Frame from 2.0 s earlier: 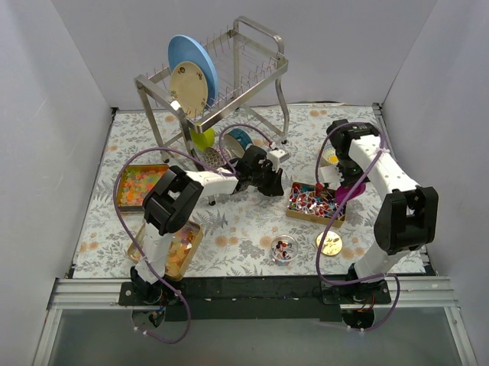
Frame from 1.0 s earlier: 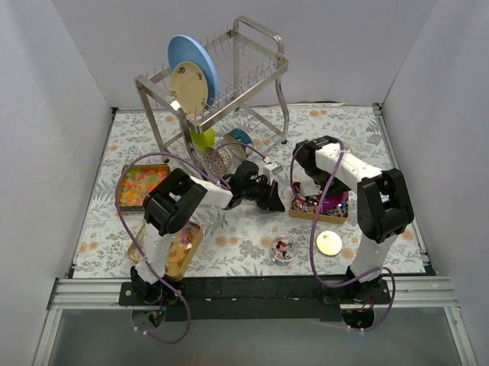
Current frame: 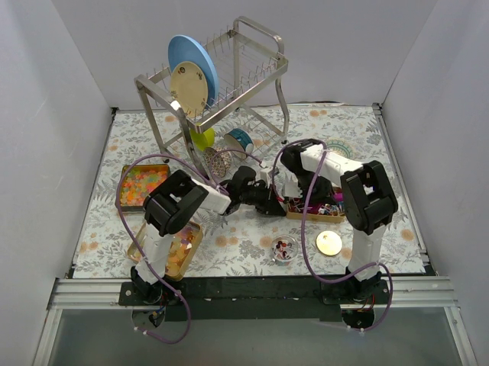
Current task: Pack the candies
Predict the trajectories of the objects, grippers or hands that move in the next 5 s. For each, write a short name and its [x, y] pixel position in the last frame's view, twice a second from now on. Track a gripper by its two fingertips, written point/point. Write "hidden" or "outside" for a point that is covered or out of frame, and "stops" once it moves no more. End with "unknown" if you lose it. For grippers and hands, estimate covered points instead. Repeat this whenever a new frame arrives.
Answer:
magenta plastic scoop: [324, 201] [318, 201] [313, 201] [311, 201] [309, 201] [312, 197] [315, 193] [319, 193] [318, 214] [311, 231] [309, 235]
robot's left gripper: [286, 214]/[286, 214] [276, 208]/[277, 208] [267, 204]/[267, 204] [262, 207]/[263, 207] [262, 204]/[263, 204] [259, 205]/[259, 206] [256, 204]/[256, 205] [254, 208]/[255, 209] [252, 212]/[252, 213] [251, 215]/[252, 216] [251, 215]/[251, 217]
robot's right gripper: [335, 204]/[334, 198] [329, 208]/[329, 202] [326, 207]/[326, 200] [323, 208]/[324, 202] [323, 208]/[324, 202] [326, 208]/[328, 202] [331, 205]/[333, 199] [338, 203]/[339, 196] [340, 220]/[339, 212] [337, 228]/[334, 221] [335, 226]/[331, 219]

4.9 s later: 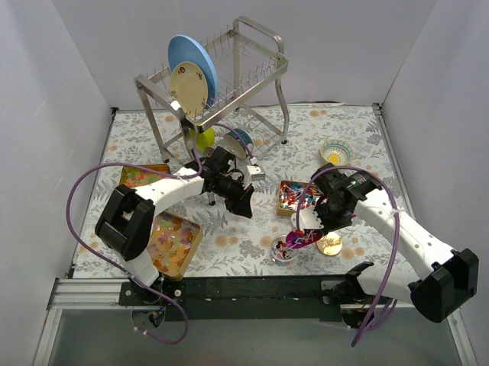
magenta plastic scoop: [309, 235] [308, 235] [307, 233] [300, 225] [296, 225] [296, 226] [299, 228] [306, 225] [313, 218] [321, 214] [342, 199]
gold tin of lollipops: [306, 201] [306, 201] [306, 201] [306, 201] [306, 201] [306, 201] [306, 201] [306, 201] [306, 201] [308, 201] [316, 199]
gold tin of pastel candies: [166, 246] [166, 246] [166, 246] [162, 246] [159, 246] [157, 246] [164, 245] [183, 244] [210, 237] [236, 229] [259, 214]
robot's left gripper: [251, 215]/[252, 217] [246, 214]/[248, 220] [225, 219]/[229, 228] [198, 224]/[206, 233] [194, 216]/[202, 223] [184, 236]/[192, 243] [194, 242]/[196, 243] [211, 253]/[212, 255] [238, 256]/[239, 258] [264, 241]/[264, 243] [283, 227]/[283, 228]
robot's right gripper: [336, 227]/[332, 220] [335, 220]/[330, 213] [333, 217]/[328, 210] [328, 211]/[324, 204] [322, 218]/[320, 210] [324, 220]/[322, 212] [327, 223]/[325, 215] [334, 222]/[333, 214] [341, 216]/[341, 207] [346, 218]/[347, 209] [364, 208]/[367, 201]

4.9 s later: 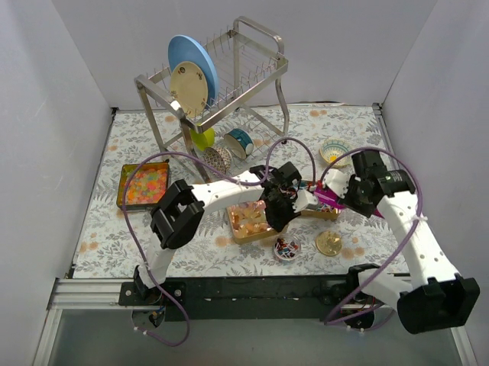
magenta plastic scoop: [340, 201] [354, 188] [353, 186] [354, 184] [330, 175] [318, 176] [314, 180] [311, 177] [309, 179] [304, 184] [298, 190]
gold tin of lollipops: [313, 200] [336, 192] [342, 192] stops
gold tin of pastel candies: [255, 217] [281, 195] [286, 201] stops
robot's left gripper: [279, 229]/[280, 231] [298, 217]/[298, 218] [305, 223]/[305, 224] [308, 219]/[311, 233] [285, 171]/[286, 172] [297, 183]/[298, 183] [268, 186]/[268, 187] [250, 224]/[250, 224] [256, 232]/[257, 232] [258, 233]/[259, 234] [262, 236]/[262, 236]
robot's right gripper: [361, 211]/[364, 204] [372, 201]/[377, 194] [373, 200]/[377, 193] [372, 195]/[375, 188] [355, 187]/[357, 179] [333, 185]/[334, 177] [342, 184]/[341, 176] [334, 166]/[330, 160] [330, 163]/[325, 158] [318, 170]/[313, 165] [317, 177]/[311, 171]

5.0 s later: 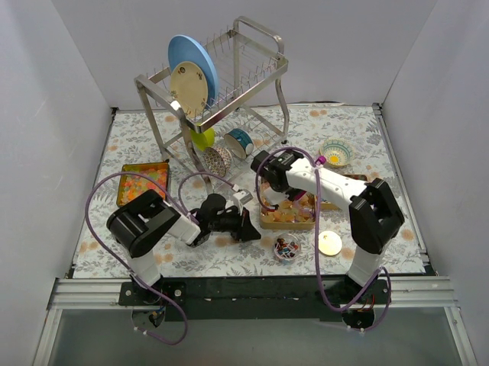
magenta plastic scoop: [299, 189] [294, 200] [291, 201] [288, 202] [285, 202] [289, 198] [295, 193] [300, 194] [308, 216] [313, 232] [310, 232]
robot's left gripper: [261, 236]/[262, 236] [268, 229]/[269, 230] [269, 230]/[269, 231] [267, 230]/[268, 231] [259, 230]/[259, 231] [250, 231]/[251, 232] [249, 229]/[249, 230] [247, 227]/[249, 229] [244, 225]/[245, 227] [239, 226]/[241, 230] [231, 227]/[235, 236]
robot's right gripper: [316, 176]/[311, 170] [319, 186]/[314, 181] [304, 194]/[300, 189] [301, 202]/[298, 196] [301, 204]/[298, 198] [307, 202]/[305, 195] [312, 202]/[311, 196] [319, 201]/[319, 194] [341, 220]/[339, 212] [341, 224]/[337, 216] [338, 216]/[334, 209]

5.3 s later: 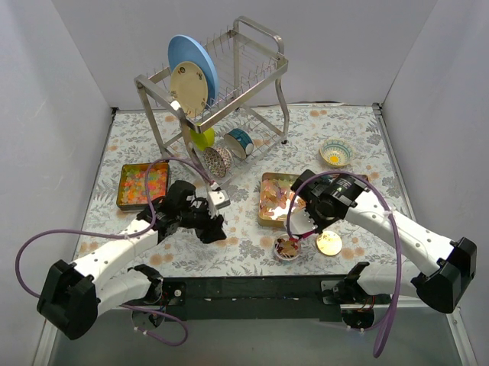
magenta plastic scoop: [308, 233] [306, 231] [299, 220] [296, 216] [296, 217] [295, 217] [294, 217] [294, 217] [298, 218] [300, 219] [292, 213]
dark tin of bright multicolored candies: [144, 186] [144, 186] [144, 187] [145, 192] [148, 201] [160, 215] [177, 226] [191, 231] [213, 229] [231, 222] [237, 221]
robot's left gripper: [222, 227]/[226, 236] [197, 203]/[206, 213] [161, 191]/[172, 195] [165, 190]/[169, 191] [163, 213]/[165, 214] [166, 240]/[166, 241] [168, 250]/[168, 252] [177, 254]/[176, 256] [201, 251]/[201, 252] [228, 246]/[228, 247] [236, 230]/[236, 242]
robot's right gripper: [336, 212]/[331, 205] [331, 205]/[326, 198] [322, 209]/[319, 201] [325, 211]/[323, 203] [323, 212]/[322, 204] [321, 212]/[319, 204] [322, 212]/[320, 204] [322, 212]/[320, 204] [325, 214]/[324, 206] [330, 216]/[328, 208] [321, 202]/[319, 194]

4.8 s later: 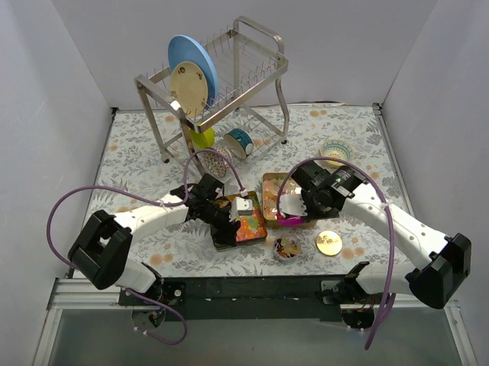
magenta plastic scoop: [300, 218] [274, 205] [263, 200] [258, 200] [250, 200] [242, 200] [232, 200] [219, 198] [225, 203] [234, 206] [243, 209]
robot's left gripper: [236, 236]/[237, 245] [209, 214]/[210, 217] [195, 226]/[196, 227] [204, 227]/[204, 228] [206, 238]/[206, 239] [210, 214]/[210, 215] [211, 208]/[211, 208] [212, 203]/[213, 204] [212, 207]/[213, 207] [203, 208]/[204, 207] [206, 224]/[206, 223]
robot's right gripper: [328, 213]/[326, 205] [298, 183]/[295, 176] [281, 184]/[276, 178] [275, 179]/[269, 175] [269, 178]/[263, 174] [268, 183]/[263, 177] [262, 187]/[258, 180] [246, 186]/[243, 179] [240, 195]/[237, 188] [266, 196]/[262, 189] [266, 192]/[261, 186]

